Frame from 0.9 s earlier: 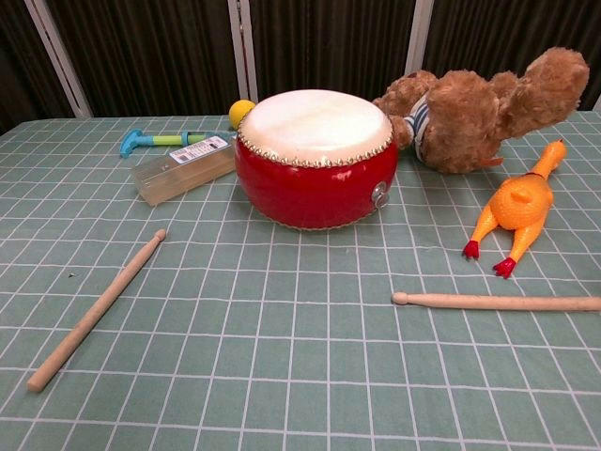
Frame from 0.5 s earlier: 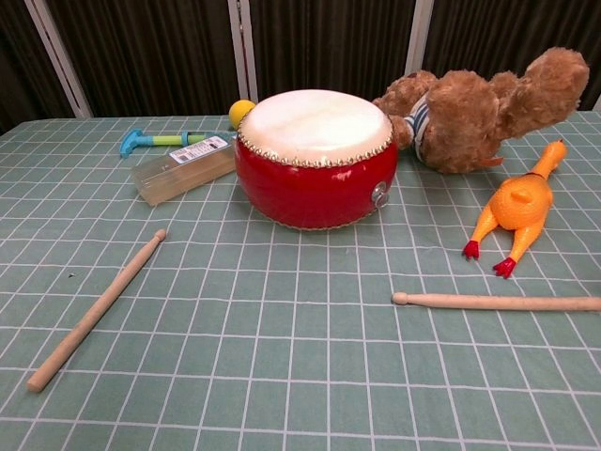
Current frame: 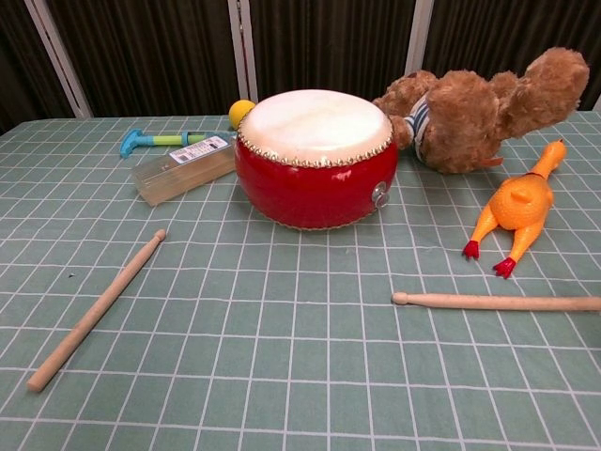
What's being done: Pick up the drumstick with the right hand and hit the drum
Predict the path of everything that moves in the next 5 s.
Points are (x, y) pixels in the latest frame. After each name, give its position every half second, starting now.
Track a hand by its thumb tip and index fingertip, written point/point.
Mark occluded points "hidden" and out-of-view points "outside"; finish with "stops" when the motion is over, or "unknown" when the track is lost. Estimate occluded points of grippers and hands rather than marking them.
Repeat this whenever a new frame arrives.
wooden drumstick: (502, 303) (502, 303) (502, 303) (503, 303) (503, 299) (498, 279) (492, 207) (466, 97) (421, 65) (415, 54) (408, 107)
right robot hand: outside (556, 302)/(533, 254) (527, 305)/(517, 274) (525, 310)/(523, 292) (529, 308)/(527, 293) (528, 286)/(525, 272) (526, 217)/(524, 203) (505, 111)/(504, 94) (456, 73)/(457, 55) (445, 71)/(452, 47) (444, 124)/(444, 99)

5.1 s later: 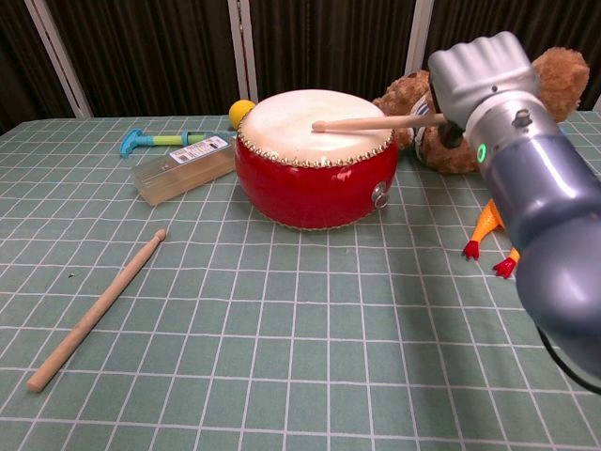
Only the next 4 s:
wooden drumstick: (406, 121) (414, 53) (430, 23) (399, 86) (375, 130) (421, 144) (504, 249) (515, 297) (505, 295)
right robot hand: (444, 137)/(441, 113) (435, 79)/(443, 52) (442, 56)/(457, 30) (428, 111)/(437, 87) (416, 140)/(408, 117) (459, 152)/(455, 134) (542, 256)/(537, 240) (551, 305)/(546, 290) (555, 306)/(524, 242)

